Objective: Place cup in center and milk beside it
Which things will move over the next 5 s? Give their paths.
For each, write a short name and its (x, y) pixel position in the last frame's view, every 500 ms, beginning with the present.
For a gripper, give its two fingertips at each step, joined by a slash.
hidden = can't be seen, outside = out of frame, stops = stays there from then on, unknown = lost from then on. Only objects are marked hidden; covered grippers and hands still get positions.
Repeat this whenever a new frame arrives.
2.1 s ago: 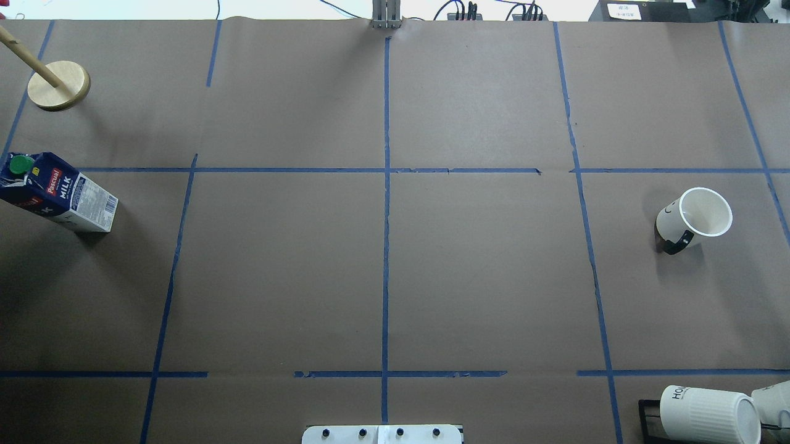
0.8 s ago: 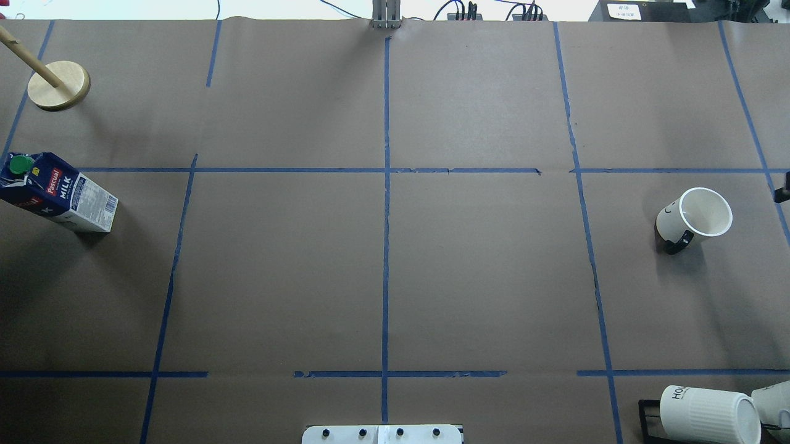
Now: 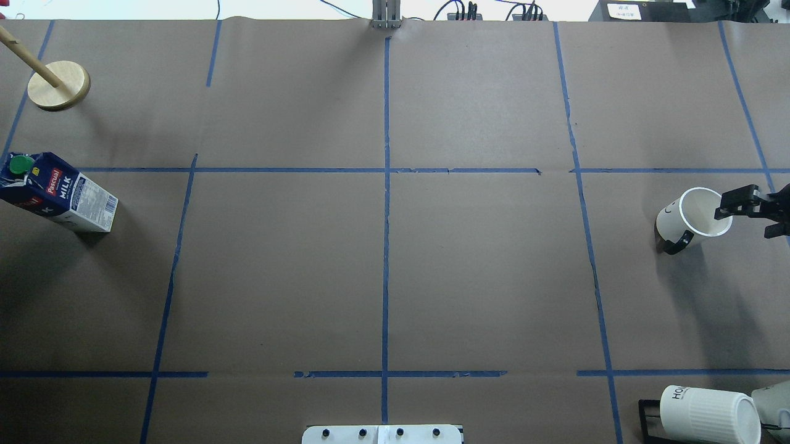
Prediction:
white mug with black handle: (694, 218) (694, 218) (688, 217) (668, 211) (583, 196) (490, 179) (442, 181) (420, 179) stops
robot's right gripper: (717, 216)/(763, 233) (699, 221)/(743, 235) (704, 224)/(719, 230) (688, 218)/(690, 219) (615, 190)/(617, 191) (511, 176)/(514, 176) (462, 179)/(464, 178) (439, 176)/(442, 176) (434, 180)/(437, 180) (414, 169)/(448, 171) (457, 115)/(504, 119)

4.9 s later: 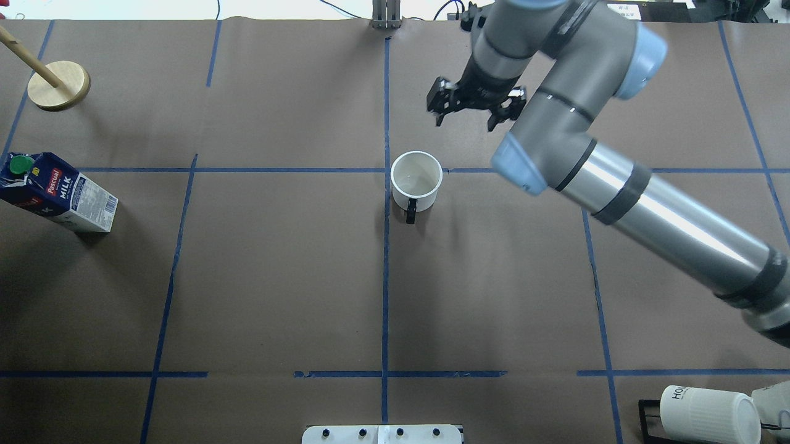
blue and white milk carton: (59, 194) (59, 194) (59, 194) (59, 194) (59, 194) (59, 194) (59, 194) (82, 192) (172, 182) (261, 172) (338, 165)
robot's left gripper: outside outside outside outside outside outside/(41, 160) (5, 176)/(53, 184) (29, 178)/(58, 183) (72, 138)/(96, 141) (209, 135)/(235, 135) (325, 152)/(351, 151)
robot's right gripper: (443, 123)/(490, 127) (572, 93)/(621, 87) (722, 113)/(769, 101) outside outside outside outside outside stops

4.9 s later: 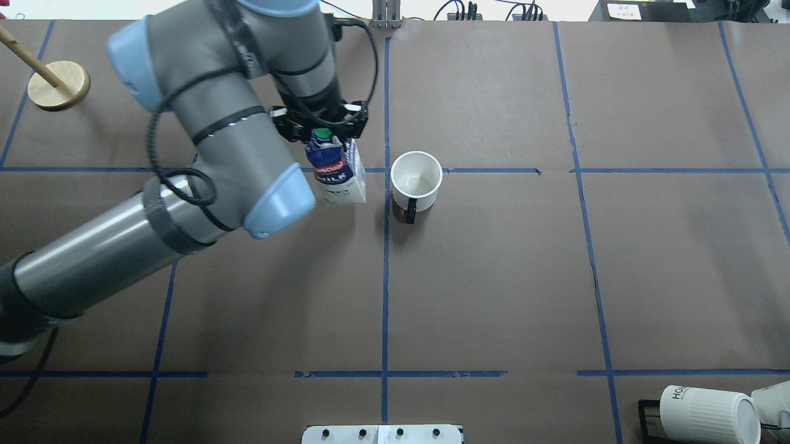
blue and white milk carton: (336, 164) (347, 171) (359, 178) stops
robot's left gripper: (315, 149)/(341, 147) (344, 166)/(370, 166) (335, 162)/(382, 162) (314, 136)/(369, 137) (150, 96)/(204, 111) outside/(7, 124) outside outside outside outside outside

